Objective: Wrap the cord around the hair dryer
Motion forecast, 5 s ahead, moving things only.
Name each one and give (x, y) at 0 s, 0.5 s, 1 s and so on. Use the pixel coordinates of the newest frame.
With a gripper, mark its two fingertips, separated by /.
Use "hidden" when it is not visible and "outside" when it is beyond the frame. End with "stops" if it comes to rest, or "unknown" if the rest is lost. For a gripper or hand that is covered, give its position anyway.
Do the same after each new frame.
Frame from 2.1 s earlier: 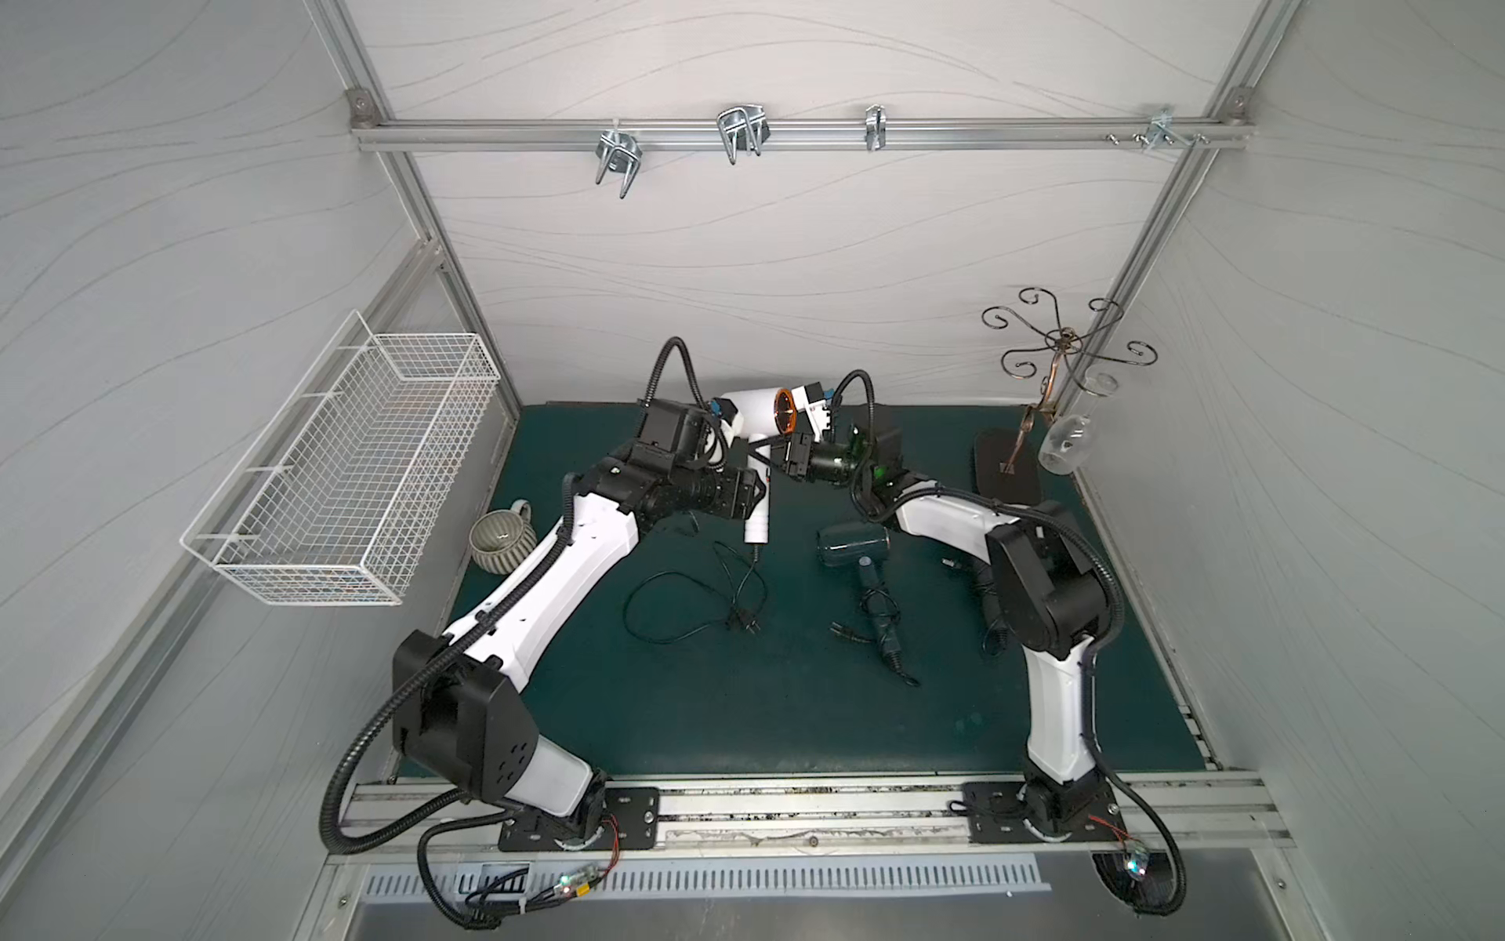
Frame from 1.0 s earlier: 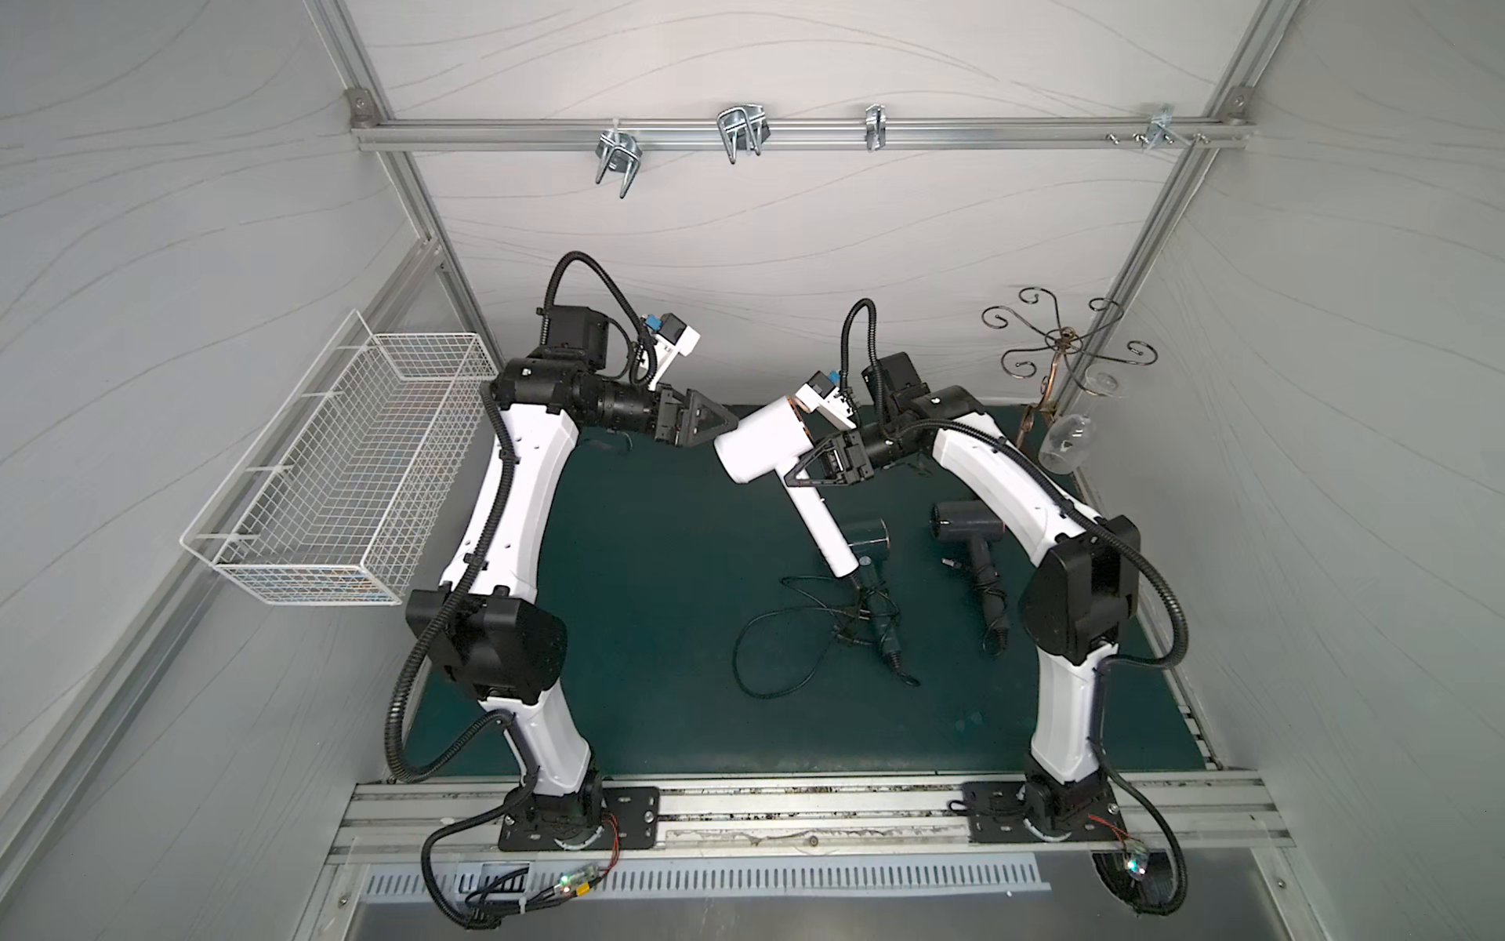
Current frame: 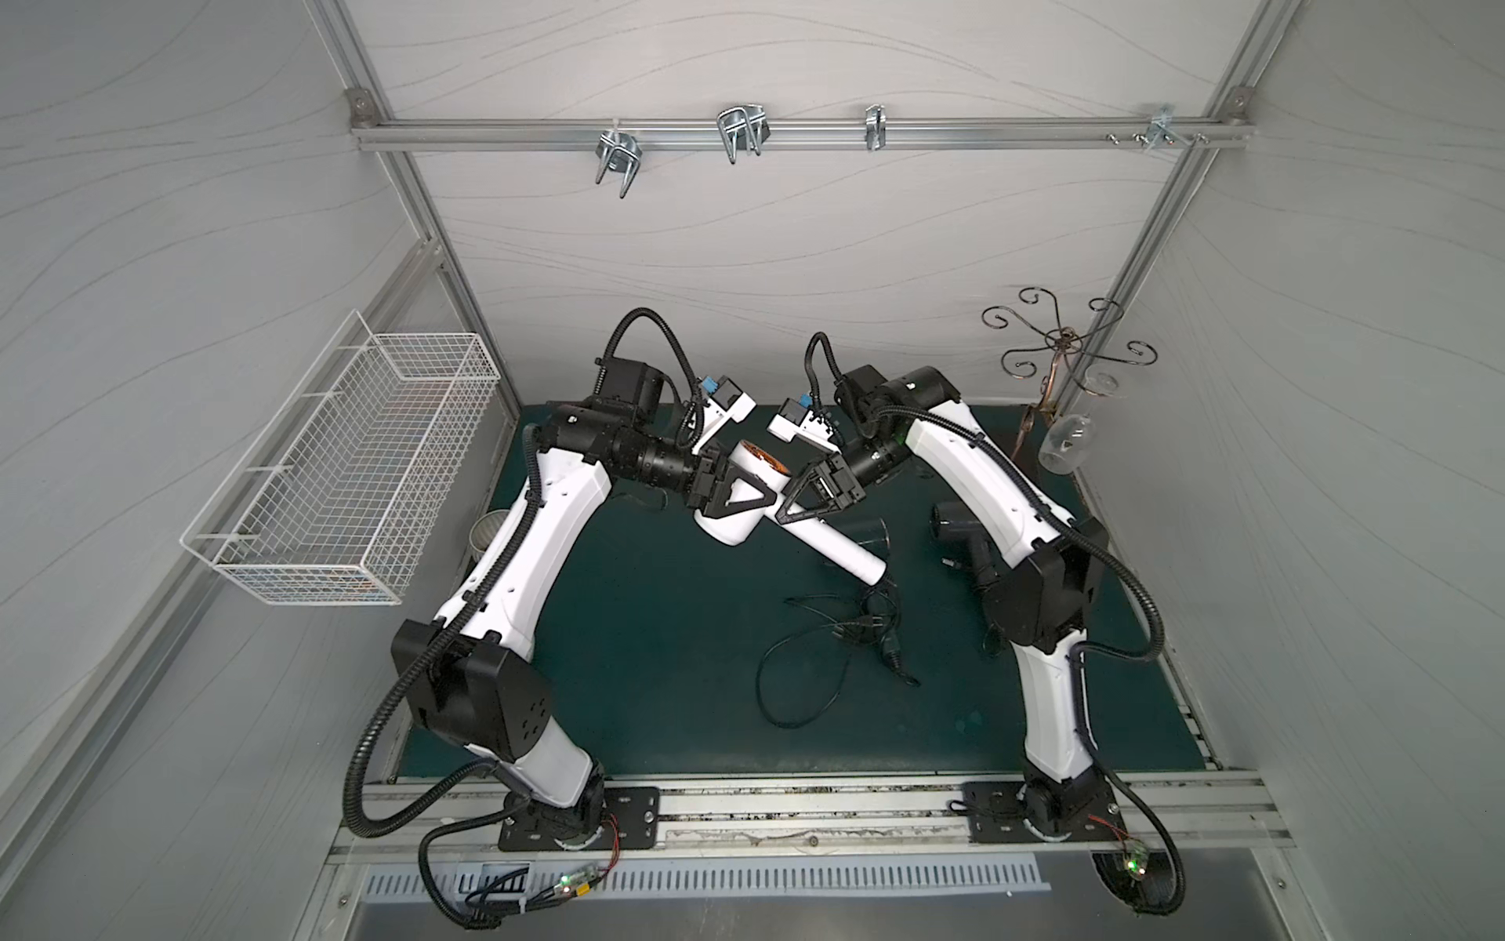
white hair dryer: (769, 508) (769, 506) (769, 503) (759, 495) (707, 462) (660, 429) (630, 400) stops
black power cord: (823, 649) (839, 648) (855, 646) (866, 638) (840, 600) (790, 559) (745, 534) stops
left gripper: (778, 496)/(767, 501) (778, 496)/(767, 501) (778, 495)/(767, 501) (767, 488)/(756, 495) (715, 456)/(709, 463) (674, 422)/(669, 432) (644, 393)/(642, 405) stops
right gripper: (776, 515)/(785, 522) (775, 503)/(785, 512) (774, 492)/(784, 502) (779, 476)/(788, 487) (821, 459)/(827, 467) (852, 478)/(857, 485) (785, 574)/(795, 584) (708, 635)/(719, 649) (686, 638)/(697, 651) (672, 631)/(683, 642) (678, 630)/(687, 637)

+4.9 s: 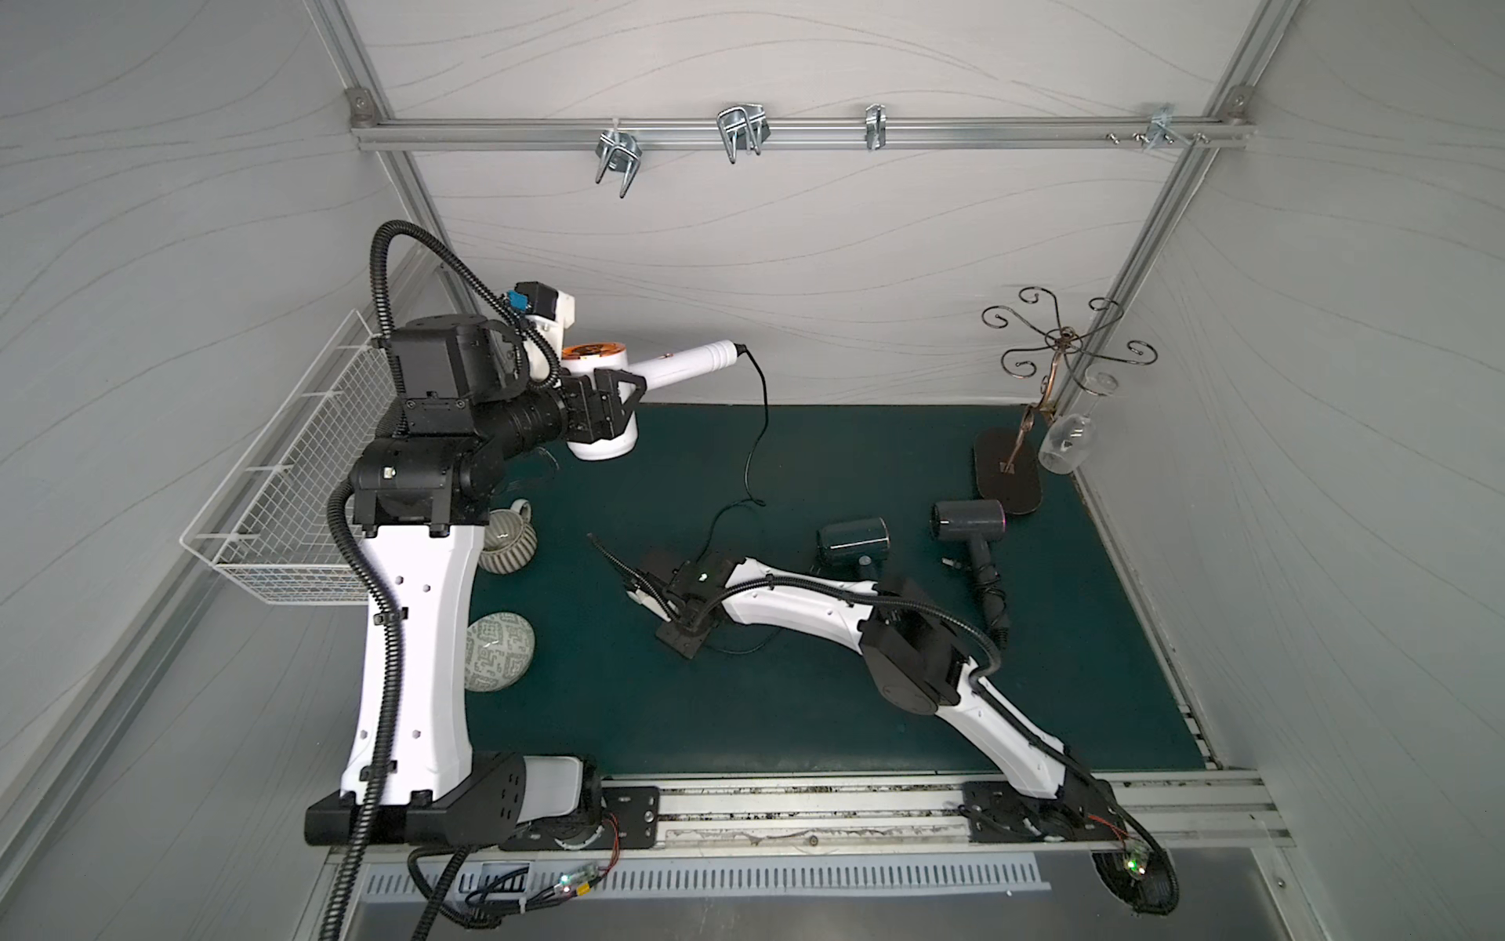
white hair dryer: (633, 391) (637, 400) (647, 418) (656, 441) (689, 488) (692, 499) (694, 509) (710, 512) (745, 502) (748, 477) (725, 426)
black power cord: (738, 534) (762, 508) (783, 496) (779, 496) (793, 489) (793, 477) (792, 464) (803, 455) (836, 464) (851, 469) (848, 447)
left gripper: (647, 383)/(644, 395) (652, 393)/(649, 405) (659, 411)/(656, 422) (668, 432)/(665, 443) (701, 481)/(696, 488) (707, 495)/(701, 501) (711, 506)/(704, 511) (724, 511)/(716, 515) (746, 506)/(735, 510) (745, 482)/(734, 487) (721, 430)/(713, 438)
right gripper: (668, 642)/(677, 649) (719, 580)/(727, 587) (749, 507)/(756, 514) (772, 449)/(777, 453) (788, 403)/(792, 408) (786, 376)/(791, 381) (783, 356)/(788, 361) (789, 351)/(793, 356) (796, 364)/(801, 369) (798, 391)/(802, 396) (801, 415)/(806, 419)

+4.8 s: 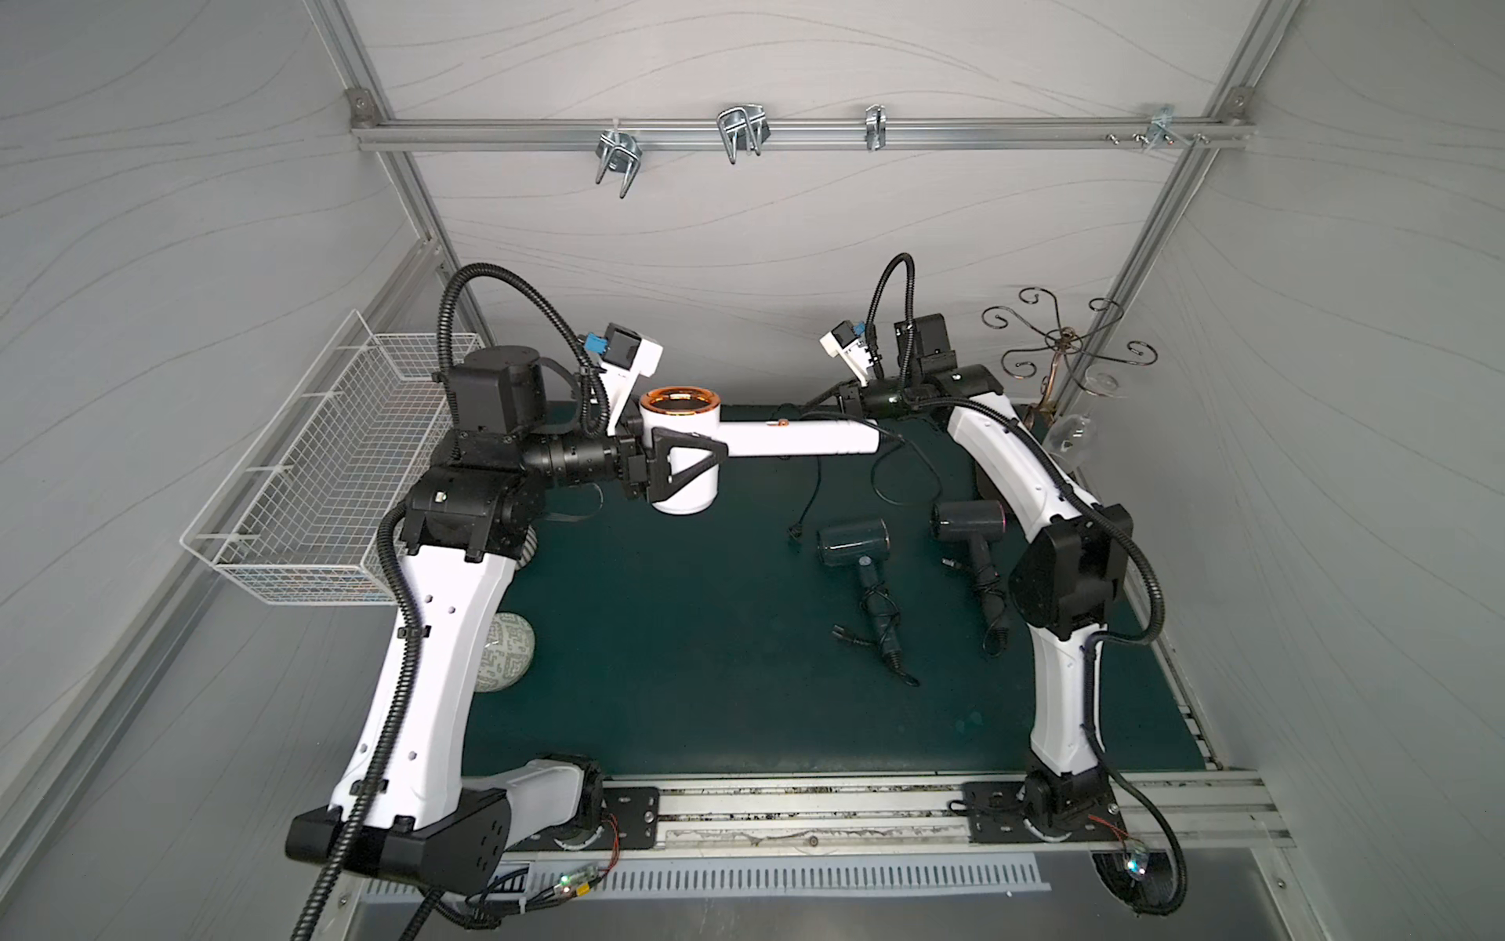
white hair dryer: (731, 445) (715, 398) (713, 380) (712, 362) (708, 348) (704, 348) (684, 338) (646, 343) (664, 401) (701, 466) (695, 500)
black power cord: (858, 459) (832, 428) (841, 416) (849, 405) (854, 395) (847, 397) (828, 390) (771, 399) (763, 425) (790, 426) (778, 403)
left gripper: (729, 449)/(720, 456) (710, 400)/(703, 409) (707, 382)/(700, 393) (703, 365)/(696, 376) (698, 349)/(691, 361) (694, 348)/(687, 360) (677, 338)/(672, 349) (640, 339)/(638, 351) (663, 393)/(660, 403) (707, 458)/(701, 466) (710, 493)/(703, 499)
right gripper: (802, 407)/(807, 412) (799, 426)/(804, 431) (798, 432)/(803, 436) (796, 438)/(801, 442) (795, 447)/(799, 452) (800, 449)/(804, 453) (796, 456)/(801, 461) (765, 471)/(769, 476) (752, 421)/(757, 426) (770, 340)/(775, 344) (773, 301)/(778, 306)

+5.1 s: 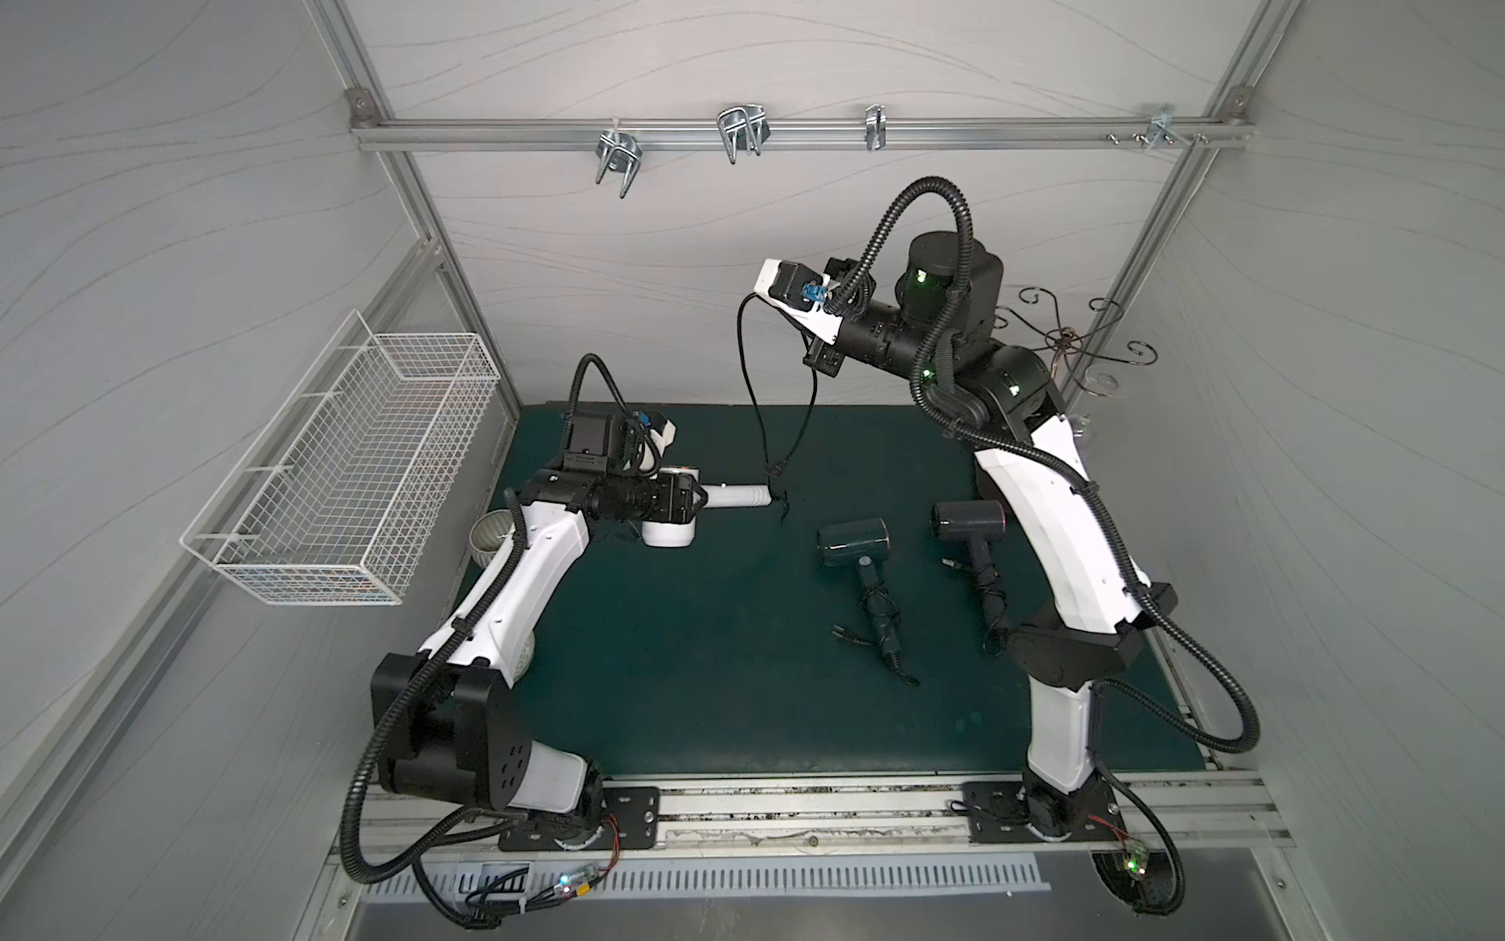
white hair dryer: (691, 503) (674, 513) (641, 513) (615, 507) (616, 493) (622, 470) (620, 454) (670, 486) (720, 519) (743, 503) (741, 446)
black power cord: (774, 400) (748, 394) (741, 379) (774, 353) (877, 330) (921, 341) (870, 346) (836, 381) (801, 416) (795, 428) (812, 420)
left gripper: (708, 496)/(701, 501) (694, 504)/(687, 511) (659, 501)/(654, 509) (630, 494)/(626, 503) (628, 483)/(625, 492) (628, 462)/(624, 471) (623, 444)/(621, 454) (677, 478)/(671, 485) (730, 511)/(722, 517) (749, 497)/(740, 503) (739, 442)/(731, 450)
right gripper: (771, 299)/(776, 303) (744, 291)/(749, 296) (751, 279)/(756, 284) (818, 251)/(822, 256) (983, 209)/(988, 214) (1068, 211)/(1072, 215) (995, 229)/(999, 234) (907, 255)/(912, 259) (819, 280)/(824, 285) (795, 302)/(800, 307) (827, 322)/(832, 327)

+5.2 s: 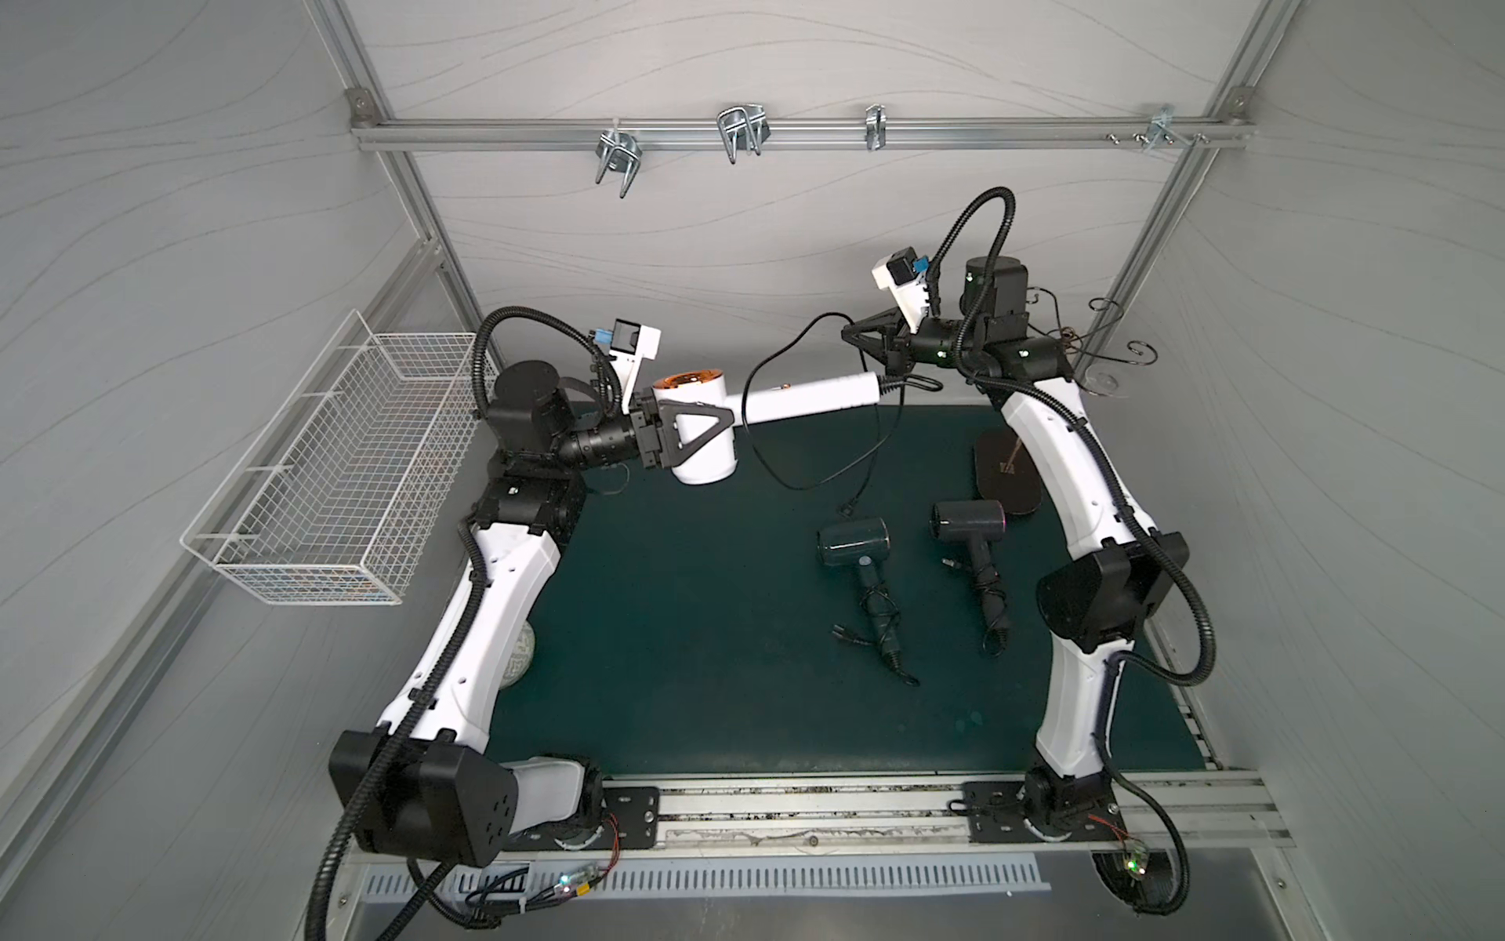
white hair dryer: (741, 419) (670, 346) (603, 368) (602, 406) (632, 438) (716, 505) (758, 491) (712, 392) (667, 364) (667, 405) (678, 458)
black power cord: (821, 416) (771, 365) (706, 403) (721, 413) (747, 409) (807, 414) (836, 421) (821, 374) (754, 374) (755, 399) (777, 427)
left gripper: (734, 416)/(727, 426) (656, 341)/(654, 353) (598, 360)/(598, 372) (604, 394)/(601, 406) (631, 424)/(628, 435) (721, 496)/(713, 502) (754, 484)/(745, 489) (704, 384)/(698, 395) (658, 357)/(655, 369) (666, 396)/(662, 407) (687, 446)/(681, 456)
right gripper: (842, 332)/(847, 336) (804, 402)/(809, 407) (740, 433)/(745, 438) (750, 407)/(754, 412) (780, 364)/(784, 369) (833, 303)/(838, 308) (837, 336)/(841, 341) (833, 372)/(838, 376) (780, 415)/(784, 419) (785, 401)/(789, 406) (807, 373)/(812, 377)

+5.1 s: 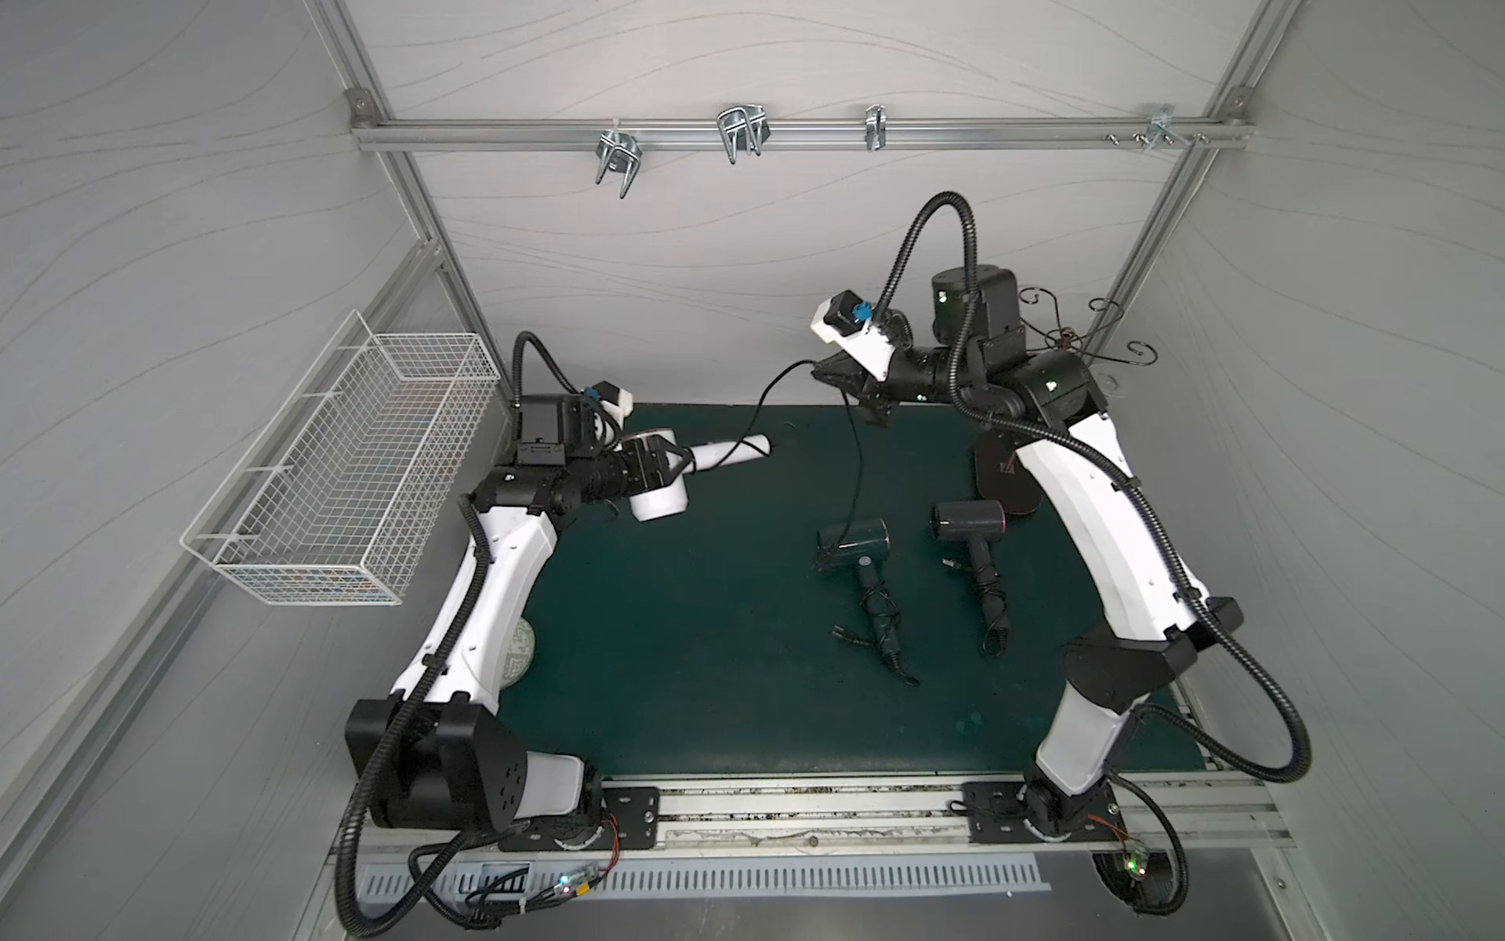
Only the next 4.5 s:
white hair dryer: (680, 468) (738, 508) (736, 433) (714, 355) (697, 312) (684, 294) (658, 289) (658, 355) (707, 480) (758, 535)
black power cord: (781, 433) (821, 449) (822, 427) (801, 382) (776, 351) (760, 341) (738, 345) (738, 402) (769, 461) (819, 487)
left gripper: (691, 456)/(684, 466) (745, 499)/(736, 503) (733, 425)/(725, 434) (703, 347)/(697, 358) (681, 302)/(676, 313) (666, 283)/(663, 296) (643, 279)/(641, 293) (657, 343)/(654, 355) (716, 470)/(709, 477) (763, 527)/(752, 530)
right gripper: (811, 367)/(816, 372) (804, 351)/(809, 355) (814, 374)/(819, 379) (796, 412)/(801, 418) (768, 453)/(773, 459) (756, 489)/(760, 494) (753, 523)/(757, 528) (760, 509)/(764, 514) (767, 432)/(771, 437) (783, 393)/(788, 398)

